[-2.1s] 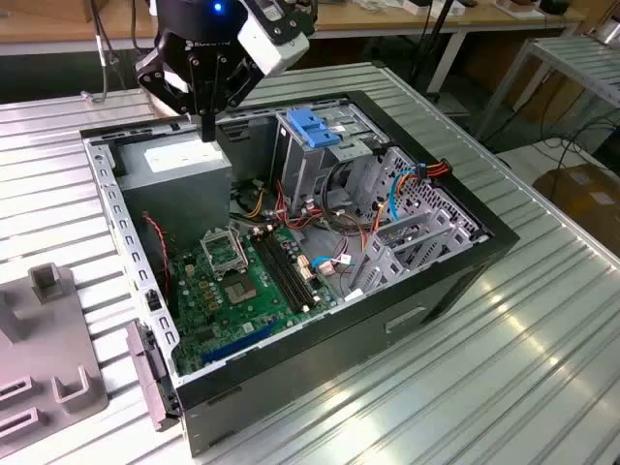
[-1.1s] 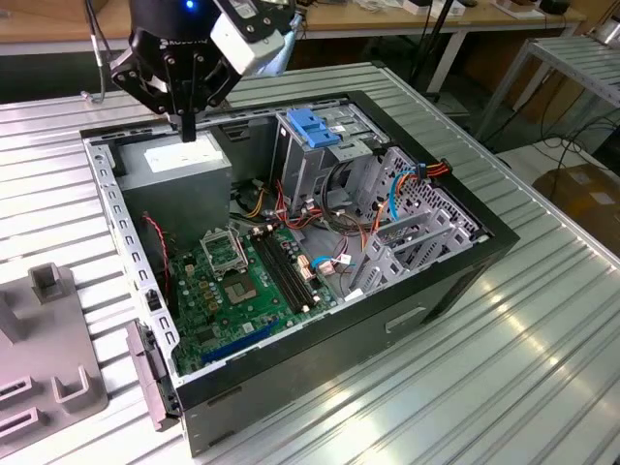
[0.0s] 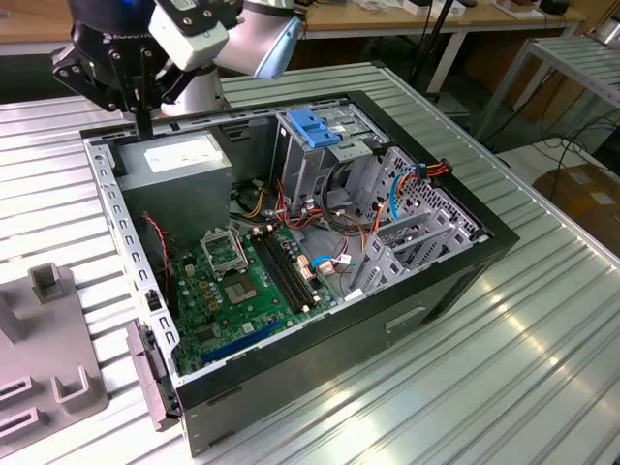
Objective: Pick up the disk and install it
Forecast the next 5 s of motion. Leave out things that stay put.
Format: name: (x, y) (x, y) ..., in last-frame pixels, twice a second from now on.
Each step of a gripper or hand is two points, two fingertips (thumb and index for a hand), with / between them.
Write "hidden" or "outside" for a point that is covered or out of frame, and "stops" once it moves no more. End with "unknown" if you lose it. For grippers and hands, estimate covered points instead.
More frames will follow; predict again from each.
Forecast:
gripper: (148, 138)/(147, 138) (127, 139)/(126, 139) (105, 140)/(104, 140) (89, 140)/(89, 140) (72, 141)/(71, 141) (53, 141)/(53, 141) (30, 142)/(29, 142) (5, 142)/(4, 143) outside outside outside

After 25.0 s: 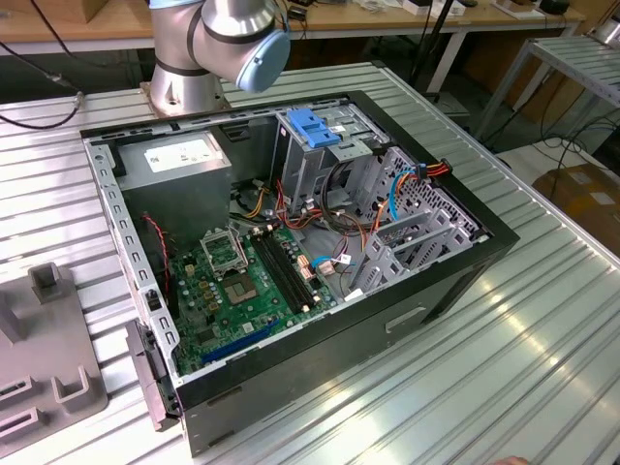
human hand: (494, 463)/(510, 459) (492, 463)/(509, 459) (491, 463)/(508, 459) (489, 463)/(508, 459) (488, 463)/(508, 458) (488, 463)/(508, 458) (489, 463)/(508, 458) (491, 463)/(508, 459) (488, 463)/(504, 457) (483, 463)/(500, 455) (479, 463)/(496, 453)

